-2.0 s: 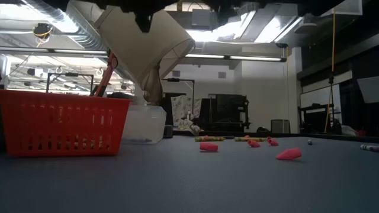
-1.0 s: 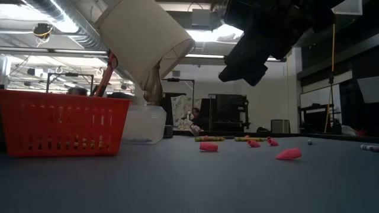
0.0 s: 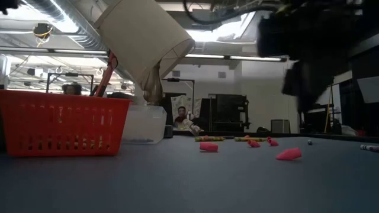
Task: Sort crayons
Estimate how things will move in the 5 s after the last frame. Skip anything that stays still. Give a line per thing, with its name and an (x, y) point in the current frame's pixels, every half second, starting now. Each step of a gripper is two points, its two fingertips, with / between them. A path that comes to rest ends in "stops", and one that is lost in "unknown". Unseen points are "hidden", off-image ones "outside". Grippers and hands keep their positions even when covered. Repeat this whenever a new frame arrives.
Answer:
purple crayon: (377, 149) (377, 149) (377, 149) (375, 149) (372, 150) (369, 150) (336, 126) (260, 65) (197, 15) (187, 6) (185, 2)
robot's left gripper: outside outside outside outside outside (68, 13)/outside (127, 30)/(125, 19) (150, 31)/(149, 22) outside outside outside
robot's right gripper: (310, 97)/(302, 112) outside outside outside outside outside (375, 160)/(375, 160) (251, 88)/(251, 89) (196, 18)/(196, 19) outside outside

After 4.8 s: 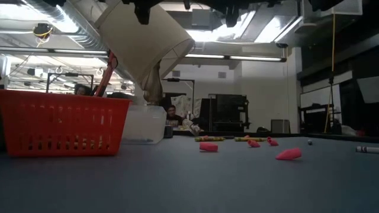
purple crayon: (185, 2) (185, 2) (134, 27) (83, 51) (48, 70) (30, 81) hidden hidden hidden hidden hidden
robot's left gripper: outside outside (173, 4)/(173, 3) (97, 47)/(97, 46) (43, 78)/(43, 77) (32, 84)/(32, 83) (33, 83)/(35, 82) (65, 72)/(67, 68) (75, 75)/(78, 72) (94, 68)/(97, 62) (95, 71)/(97, 65)
robot's right gripper: outside outside (186, 18)/(188, 29) (206, 57)/(205, 65) (206, 58)/(205, 65) (206, 58)/(205, 65) (200, 65)/(202, 71) (224, 112)/(226, 112) (238, 123)/(239, 122) (241, 124)/(240, 123) (244, 138)/(243, 136)

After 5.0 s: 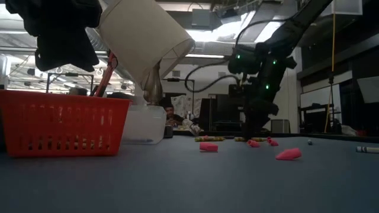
yellow crayon: (250, 139) (251, 139) (251, 140) (248, 137) (241, 119) (202, 86) (191, 75) (187, 71) (184, 66) (186, 67) (118, 50)
pink eraser cap: (273, 143) (273, 143) (273, 143) (274, 143) (281, 144) stops
robot's left gripper: (95, 71)/(97, 65) (102, 65)/(103, 56) (130, 54)/(130, 43) (134, 71)/(135, 62) (141, 67)/(142, 59) (150, 61)/(152, 52) (161, 59)/(164, 52) (169, 48)/(172, 41) (172, 50)/(175, 43) (173, 48)/(174, 46) (155, 25)/(155, 22)
robot's right gripper: (244, 138)/(243, 136) (246, 147)/(246, 146) (246, 147)/(246, 147) (241, 143)/(241, 143) (240, 125)/(240, 127) (188, 74)/(187, 76) (172, 61)/(172, 63) (169, 55)/(170, 57) (170, 55)/(170, 57) (170, 54)/(170, 62) (196, 51)/(189, 67)

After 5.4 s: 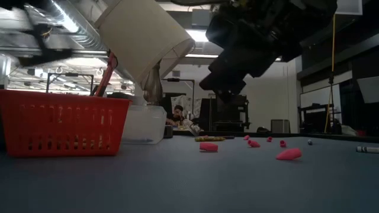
robot's left gripper: outside outside outside outside outside outside outside outside outside outside (51, 25)/(47, 4)
robot's right gripper: (209, 69)/(201, 85) (213, 75)/(205, 90) (214, 76)/(206, 91) (228, 84)/(221, 98) (255, 75)/(252, 82) (279, 93)/(279, 92) (291, 107)/(297, 106) (306, 132)/(315, 131) (303, 142)/(313, 142) (306, 145)/(316, 145) (309, 144)/(311, 144)

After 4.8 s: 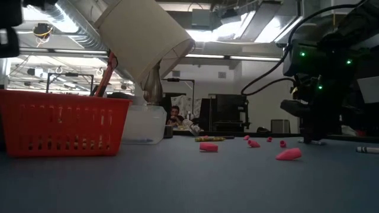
gray crayon: (312, 142) (308, 142) (285, 137) (251, 84) (234, 50) (232, 40) (230, 37) (228, 31) (226, 28) (227, 33) (226, 35)
robot's left gripper: (17, 22)/outside (80, 29)/(77, 13) (98, 37)/(97, 24) (111, 34)/(111, 21) (155, 12)/(156, 0) (190, 6)/outside (213, 16)/(216, 6) (213, 17)/(216, 7) (214, 20)/(217, 10) (215, 18)/(216, 14) (215, 16)/(215, 16)
robot's right gripper: (308, 145)/(313, 145) (305, 144)/(306, 144) (283, 141)/(285, 141) (234, 83)/(235, 85) (232, 54)/(232, 56) (229, 27)/(229, 30) (223, 36)/(223, 38) (218, 14)/(217, 17) (218, 17)/(217, 20) (218, 25)/(217, 28) (217, 28)/(217, 31)

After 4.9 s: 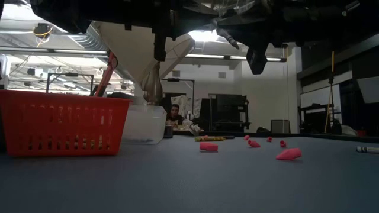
gray crayon: (226, 35) (227, 33) (184, 29) (90, 20) hidden hidden hidden hidden hidden hidden hidden
dark crayon: (225, 137) (225, 137) (225, 137) (225, 137) (225, 137) (225, 137) (225, 137) (225, 137) (225, 137) (228, 137) (233, 138)
robot's left gripper: (215, 16)/(215, 15) (217, 14)/(217, 13) (196, 5)/(196, 4) (92, 15)/(92, 13) (8, 67)/(7, 66) (10, 77)/(8, 72) (11, 77)/(8, 71) (11, 77)/(8, 71) (11, 77)/(8, 71) (13, 76)/(10, 69) (15, 76)/(13, 69)
robot's right gripper: (217, 28)/(217, 30) (218, 22)/(216, 38) (229, 30)/(224, 49) (229, 41)/(225, 58) (222, 58)/(222, 71) (216, 80)/(219, 88) (223, 98)/(226, 102) (228, 101)/(229, 104) (217, 127)/(217, 127) (224, 140)/(223, 139) (225, 141)/(224, 140)

